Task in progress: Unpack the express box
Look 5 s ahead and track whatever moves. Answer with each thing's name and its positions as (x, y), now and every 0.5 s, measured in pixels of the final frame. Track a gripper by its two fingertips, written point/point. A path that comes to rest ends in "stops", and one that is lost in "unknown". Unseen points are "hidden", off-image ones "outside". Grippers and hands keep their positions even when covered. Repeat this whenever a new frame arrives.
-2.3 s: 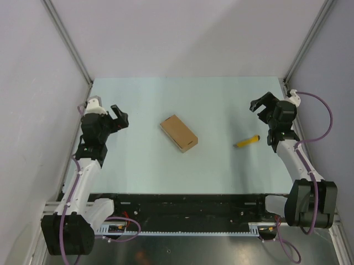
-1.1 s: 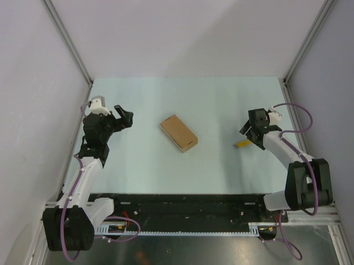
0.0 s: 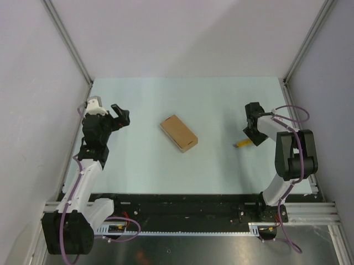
yellow utility knife: (247, 141) (246, 142) (245, 141) (235, 125) (220, 98) (217, 89) (218, 93) (216, 97) (215, 101) (216, 102) (218, 98)
robot's left gripper: (110, 116)/(126, 111) (108, 116)/(125, 110) (109, 116)/(126, 111) (120, 117)/(136, 114) (164, 100)/(174, 103) (200, 96)/(205, 104) (216, 95)/(213, 107) (221, 105)/(212, 119) (223, 116)/(219, 121) (223, 119)/(223, 119) (223, 111)/(223, 111)
robot's right gripper: (251, 137)/(257, 144) (253, 139)/(257, 143) (251, 137)/(254, 141) (241, 129)/(244, 131) (219, 89)/(221, 90) (216, 78)/(215, 78) (216, 84)/(214, 82) (217, 85)/(214, 82) (214, 92)/(211, 89) (216, 95)/(207, 82) (217, 82)/(223, 72)

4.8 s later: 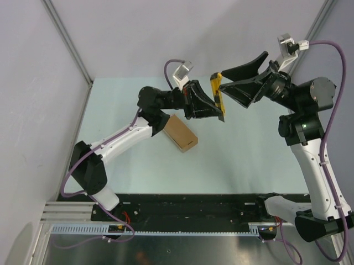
yellow utility knife: (218, 96) (217, 102) (214, 99) (212, 91) (213, 81) (213, 80) (211, 82) (206, 93) (207, 104) (206, 107) (206, 107)
robot's left gripper: (224, 112)/(224, 112) (219, 115)/(219, 115) (215, 116)/(215, 117) (205, 93)/(210, 109) (203, 88)/(206, 94) (206, 88)/(207, 93) (207, 93)/(207, 93) (196, 107)/(196, 107) (195, 113)/(195, 113) (195, 116)/(195, 116) (195, 117)/(195, 117)
robot's right gripper: (220, 85)/(222, 72) (213, 86)/(220, 80) (212, 90)/(212, 90) (213, 76)/(213, 76) (218, 65)/(218, 65) (218, 64)/(218, 64) (215, 70)/(217, 64) (214, 94)/(219, 81) (205, 110)/(207, 101) (202, 109)/(202, 107) (201, 110)/(201, 107)

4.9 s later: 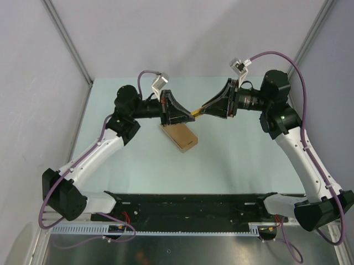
brown cardboard box: (179, 134) (179, 134) (179, 134) (179, 134) (179, 133) (180, 132) (183, 126) (189, 120) (189, 120) (190, 125) (190, 131)
yellow utility knife: (206, 107) (206, 108) (205, 110) (205, 109) (196, 132) (187, 138) (197, 134) (209, 124) stops
robot's left gripper: (195, 117)/(195, 117) (195, 118)/(195, 118) (193, 108)/(195, 118) (156, 107)/(168, 103) (153, 110)/(165, 104) (163, 113)/(174, 107) (165, 130)/(174, 125) (168, 127)/(179, 125) (173, 102)/(185, 99) (178, 123)/(187, 122) (180, 144)/(187, 144)
robot's right gripper: (201, 110)/(201, 107) (200, 110)/(201, 109) (200, 111)/(200, 110) (205, 107)/(206, 106) (183, 143)/(183, 143) (181, 140)/(181, 140) (194, 132)/(195, 132) (208, 123)/(209, 123) (209, 122)/(209, 122) (211, 121)/(211, 121) (204, 122)/(205, 122)

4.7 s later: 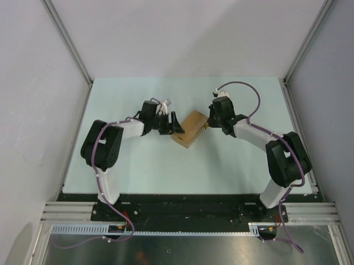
brown cardboard box: (190, 129) (190, 132) (190, 135) (190, 135) (191, 135) stops
yellow utility knife: (210, 123) (206, 122) (203, 121) (200, 120) (199, 120) (199, 120) (198, 120) (198, 121) (198, 122) (198, 123) (199, 126)
robot's left gripper: (176, 133)/(185, 132) (178, 147)/(187, 147) (178, 126)/(189, 124) (179, 129)/(190, 126) (179, 131)/(190, 127) (180, 131)/(188, 127) stops
robot's right gripper: (210, 121)/(210, 121) (204, 123)/(205, 123) (206, 117)/(207, 117) (201, 114)/(202, 114) (200, 113)/(201, 113) (200, 114)/(201, 114) (201, 113)/(202, 113) (201, 114)/(201, 114) (201, 115)/(202, 115) (202, 118)/(203, 118) (203, 122)/(204, 122)

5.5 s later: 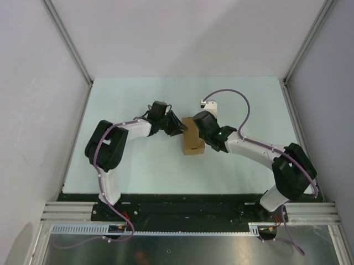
brown cardboard box: (193, 136) (193, 136) (192, 136) (194, 136) (192, 137) (188, 138) stops
yellow utility knife: (200, 130) (201, 135) (201, 141) (211, 137) (209, 139) (203, 142) (201, 142) (207, 134) (210, 129) (211, 125) (206, 117)
robot's left gripper: (183, 132)/(186, 128) (183, 132)/(186, 128) (183, 132)/(186, 129) (184, 132)/(187, 129) (179, 135)/(190, 128) (171, 132)/(183, 128) (164, 133)/(176, 129) (164, 135)/(176, 132) (168, 139)/(179, 137) (168, 138)/(179, 136) (165, 145)/(172, 144)
robot's right gripper: (204, 129)/(205, 129) (205, 134)/(206, 134) (205, 141)/(206, 141) (210, 139)/(211, 139) (221, 129)/(222, 129) (208, 141)/(209, 141) (197, 142)/(198, 142) (209, 129)/(210, 129) (209, 128)/(210, 128) (211, 123)/(212, 123) (208, 115)/(209, 115)

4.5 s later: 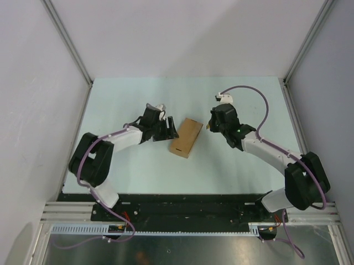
yellow utility knife: (211, 124) (206, 116) (203, 115) (207, 121) (205, 134) (202, 135) (199, 136) (190, 135) stops
robot's left gripper: (166, 138)/(178, 136) (166, 148)/(172, 148) (172, 156)/(175, 156) (171, 149)/(175, 149) (159, 132)/(165, 131) (156, 126)/(169, 124) (163, 133)/(176, 128) (160, 137)/(173, 131) (167, 141)/(179, 136) (170, 134)/(180, 130) (171, 131)/(180, 129)
robot's right gripper: (212, 122)/(212, 122) (207, 115)/(208, 114) (201, 114)/(202, 114) (207, 120)/(208, 120) (203, 135)/(204, 135) (201, 138)/(202, 138) (196, 135)/(197, 134) (187, 134)/(187, 134) (183, 134)/(184, 134) stops

